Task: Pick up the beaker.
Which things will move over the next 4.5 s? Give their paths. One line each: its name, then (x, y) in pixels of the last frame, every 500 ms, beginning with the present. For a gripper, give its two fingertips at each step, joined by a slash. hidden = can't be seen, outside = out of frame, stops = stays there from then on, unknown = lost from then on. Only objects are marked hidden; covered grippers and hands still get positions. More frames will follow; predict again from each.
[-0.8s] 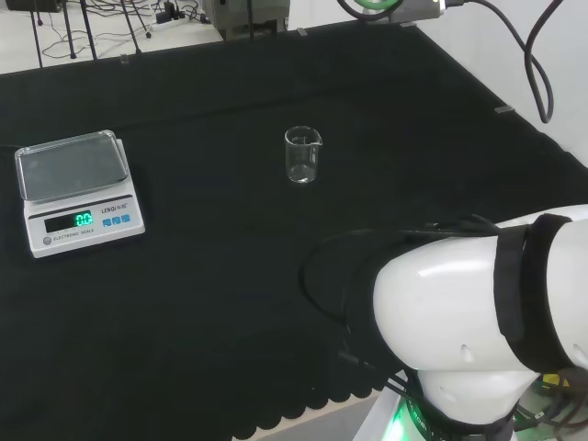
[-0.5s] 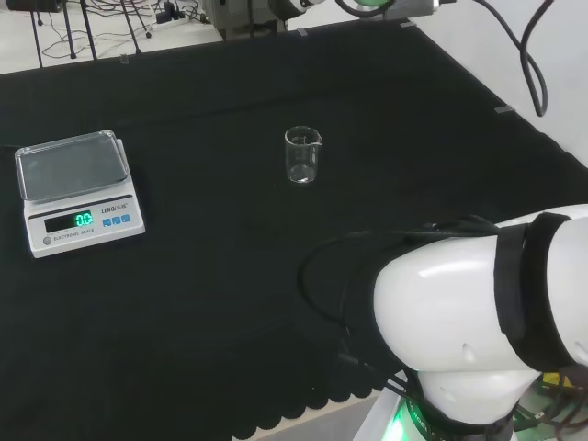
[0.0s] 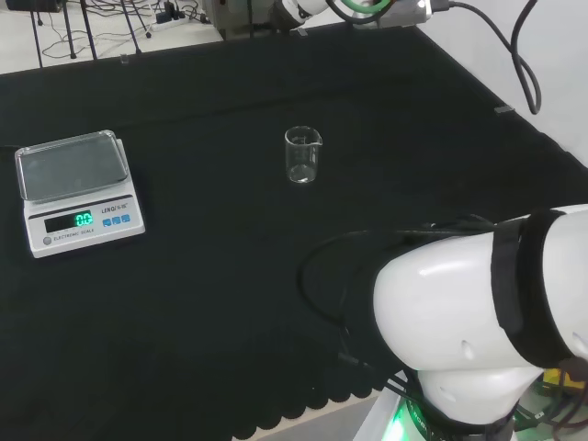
robot gripper: (279, 23)/(355, 22) (276, 48)/(343, 43) (272, 75)/(330, 69) (269, 105)/(319, 101) (273, 128)/(319, 123) (282, 144)/(325, 137) (290, 160)/(332, 152) (298, 167)/(329, 157) (300, 167)/(326, 158) (299, 164)/(324, 154)

